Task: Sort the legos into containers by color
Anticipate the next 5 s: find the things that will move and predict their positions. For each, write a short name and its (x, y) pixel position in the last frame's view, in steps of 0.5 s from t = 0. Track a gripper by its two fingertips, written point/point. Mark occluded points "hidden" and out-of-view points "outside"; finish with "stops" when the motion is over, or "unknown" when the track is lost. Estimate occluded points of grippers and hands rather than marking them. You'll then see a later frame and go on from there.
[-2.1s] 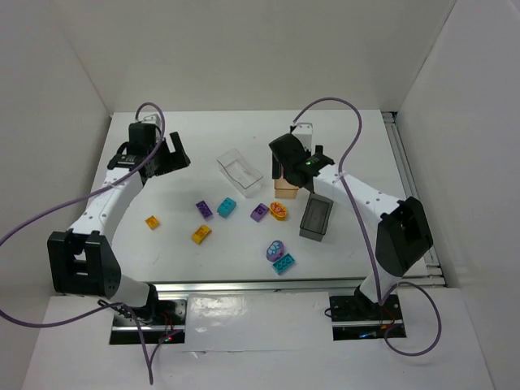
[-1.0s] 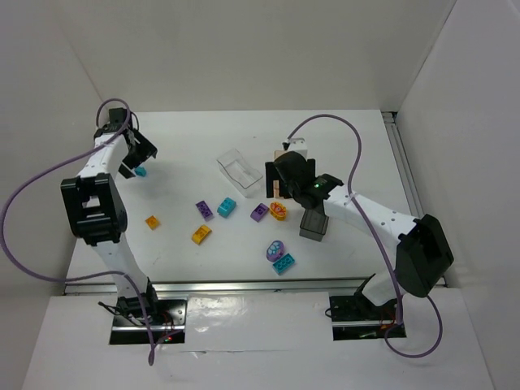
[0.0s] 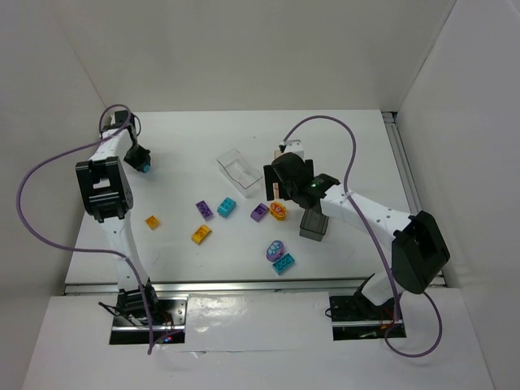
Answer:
small teal brick: (145, 167) (189, 160) (236, 165) (238, 172) (233, 171) (233, 171) (233, 171) (233, 171) (233, 171) hidden hidden
long teal brick: (284, 263) (284, 263) (284, 263) (284, 263) (284, 263) hidden hidden hidden (244, 177) stops
robot's left gripper: (143, 171)/(145, 168) (188, 161)/(191, 159) (236, 165)/(240, 164) (232, 168)/(253, 164) (221, 151)/(244, 147) (213, 159)/(235, 155) (160, 189)/(184, 181) (153, 193)/(179, 185) (191, 199)/(216, 199) (216, 207)/(235, 211) (223, 201)/(230, 202)
robot's right gripper: (272, 190)/(299, 186) (277, 191)/(305, 189) (287, 205)/(316, 204) (275, 247)/(302, 240) (271, 268)/(295, 257) (271, 263)/(290, 254) (249, 195)/(269, 189) (235, 175)/(255, 169) (254, 169)/(280, 164) (294, 170)/(323, 171) (298, 173)/(327, 174)

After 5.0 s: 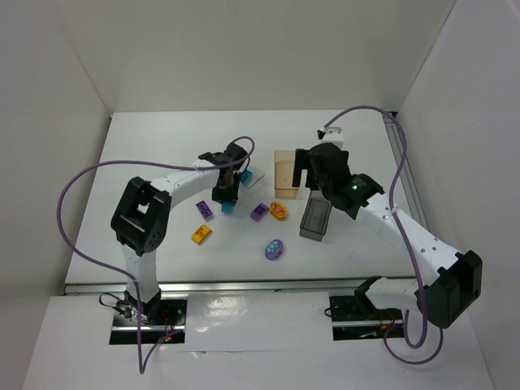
wide teal brick: (227, 206) (244, 158) (242, 173) stops
purple oval printed brick: (274, 249) (274, 249) (274, 249) (274, 249) (272, 247) (280, 185) (283, 169) (284, 173) (284, 173) (285, 174) (292, 184)
dark purple brick: (204, 210) (204, 210) (204, 210) (204, 210) (204, 210) (204, 210) (204, 210) (205, 209) (221, 205) hidden hidden
robot's left gripper: (223, 202)/(231, 203) (239, 155)/(247, 155) (235, 170)/(256, 171) (218, 148)/(241, 147) (208, 155)/(231, 153) (179, 171)/(202, 165) (180, 209)/(204, 201) (195, 215)/(212, 208) (218, 209)/(224, 207) (272, 171)/(279, 169) (267, 171)/(288, 168)
robot's right gripper: (297, 173)/(326, 174) (291, 189)/(320, 188) (270, 227)/(297, 220) (261, 253)/(286, 243) (262, 250)/(279, 243) (271, 176)/(290, 174) (279, 171)/(297, 169) (278, 160)/(302, 159) (294, 163)/(321, 164) (322, 177)/(350, 184) (313, 193)/(339, 198)

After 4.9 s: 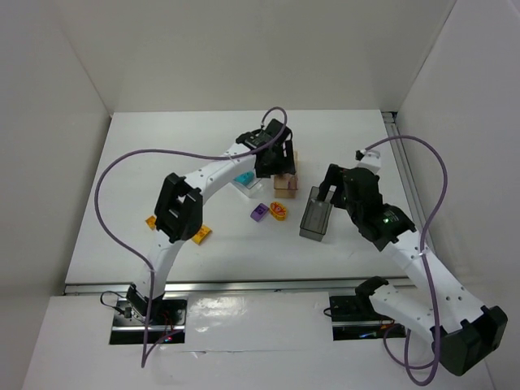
purple brick: (259, 212) (259, 212) (258, 212) (252, 209) stops
orange oval printed brick: (278, 210) hidden (279, 211) hidden (320, 211) (320, 210) (320, 210) stops
long yellow brick: (201, 234) (201, 234) (201, 234) (201, 234) (201, 234) (202, 234) (215, 230) (274, 205) (312, 219) (312, 226) (312, 226)
robot's left gripper: (270, 176)/(292, 173) (219, 138)/(242, 131) (190, 183)/(212, 176) (186, 196)/(209, 189) (189, 225)/(215, 221) (190, 234)/(213, 232) (209, 234)/(214, 234) (274, 202)/(279, 203) (295, 210)/(317, 214) (208, 194)/(229, 188) (135, 222)/(153, 203)
robot's right gripper: (321, 185)/(348, 192) (270, 225)/(293, 217) (273, 216)/(292, 209) (273, 202)/(286, 199) (316, 204)/(330, 205) (311, 201)/(337, 203) (312, 200)/(339, 203) (329, 191)/(356, 198) (345, 181)/(374, 191) (341, 181)/(370, 190) (327, 181)/(355, 188)

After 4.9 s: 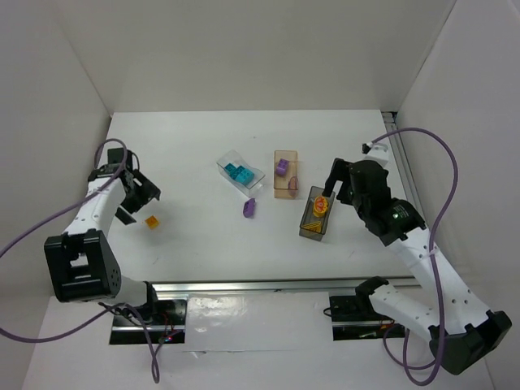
purple brick: (249, 208) (249, 208) (249, 208) (249, 208) (249, 208) (249, 208) (249, 208) (249, 208) (249, 208) hidden (284, 184)
small yellow brick: (152, 222) (152, 222) (164, 216) (262, 199) (310, 209) (315, 217) hidden hidden (314, 218) hidden (314, 218)
robot's left gripper: (136, 219)/(156, 201) (145, 226)/(158, 213) (161, 220)/(167, 215) (268, 190)/(276, 189) (308, 207)/(319, 207) (294, 204)/(315, 205) (164, 188)/(185, 177) (156, 197)/(178, 186) (157, 199)/(178, 189) (162, 199)/(183, 189) (166, 199)/(186, 189)
robot's right gripper: (328, 181)/(357, 188) (323, 183)/(352, 189) (323, 183)/(352, 189) (332, 180)/(361, 188) (348, 173)/(377, 185) (342, 174)/(371, 184) (264, 196)/(291, 194) (242, 211)/(264, 210) (245, 209)/(252, 209) (277, 173)/(284, 174) (281, 164)/(307, 166)

